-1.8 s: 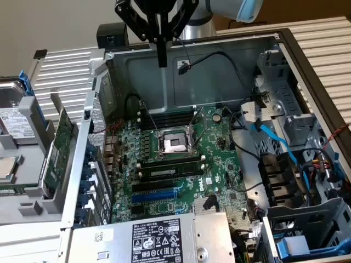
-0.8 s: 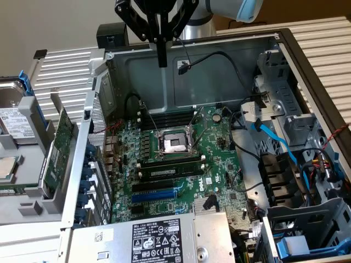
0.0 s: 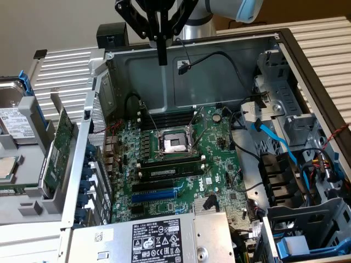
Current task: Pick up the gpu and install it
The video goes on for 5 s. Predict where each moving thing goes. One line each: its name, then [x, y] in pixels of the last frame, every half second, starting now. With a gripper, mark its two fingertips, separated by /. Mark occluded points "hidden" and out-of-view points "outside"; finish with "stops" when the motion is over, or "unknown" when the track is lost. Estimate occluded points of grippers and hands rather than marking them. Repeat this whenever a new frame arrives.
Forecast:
black two-finger gripper: [161, 65]/[165, 65] [155, 66]/[159, 66] [142, 67]/[146, 67] [129, 68]/[133, 68] [116, 70]/[120, 69] [103, 71]/[107, 70] [90, 72]/[94, 72] [76, 75]/[81, 75] [63, 78]/[67, 78] [49, 83]/[53, 82] [35, 87]/[39, 87]

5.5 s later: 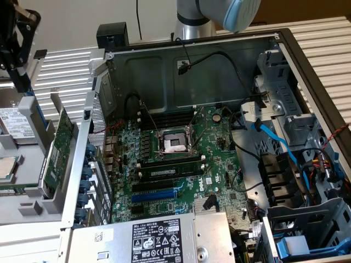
black two-finger gripper: [21, 92]/[26, 91] [15, 94]/[19, 93] [9, 95]/[13, 94] [2, 97]/[7, 96] [2, 97]/[7, 96] [2, 97]/[7, 96] [3, 98]/[7, 97] [5, 100]/[9, 99] [6, 102]/[11, 101] [8, 103]/[12, 102] [9, 106]/[14, 104]

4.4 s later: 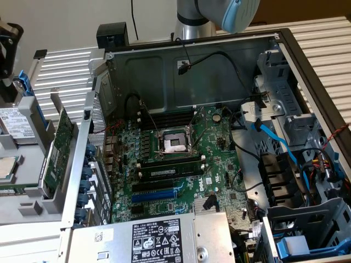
black two-finger gripper: [8, 102]/[12, 101] [9, 105]/[13, 104] [10, 108]/[15, 107] [12, 110]/[16, 109] [13, 113]/[18, 112] [17, 117]/[21, 116] [20, 121]/[25, 120] [22, 122]/[27, 121] [23, 124]/[31, 123] [21, 126]/[37, 124] [22, 128]/[40, 126]

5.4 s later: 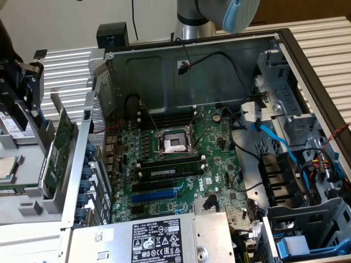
black two-finger gripper: [24, 130]/[42, 128] [26, 134]/[44, 131] [26, 137]/[47, 133] [29, 139]/[48, 136] [31, 143]/[50, 140] [33, 147]/[52, 143] [35, 151]/[54, 147] [37, 154]/[55, 151] [39, 158]/[57, 155] [41, 160]/[58, 157] [43, 162]/[59, 159]

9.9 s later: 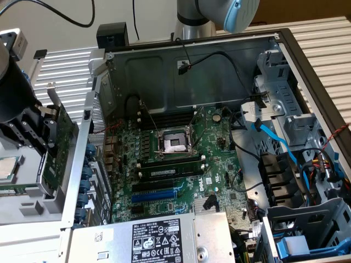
green graphics card: [55, 147] [52, 140] [49, 132] [46, 122] [43, 111] [40, 101] [37, 92] [34, 85] [33, 76] [32, 64] [36, 52]
black two-finger gripper: [44, 158]/[54, 157] [41, 151]/[51, 150] [37, 143]/[48, 142] [33, 133]/[44, 132] [29, 122]/[41, 122] [26, 111]/[38, 110] [23, 103]/[35, 102] [19, 95]/[32, 95] [18, 85]/[31, 85] [18, 74]/[32, 74] [22, 61]/[36, 61]

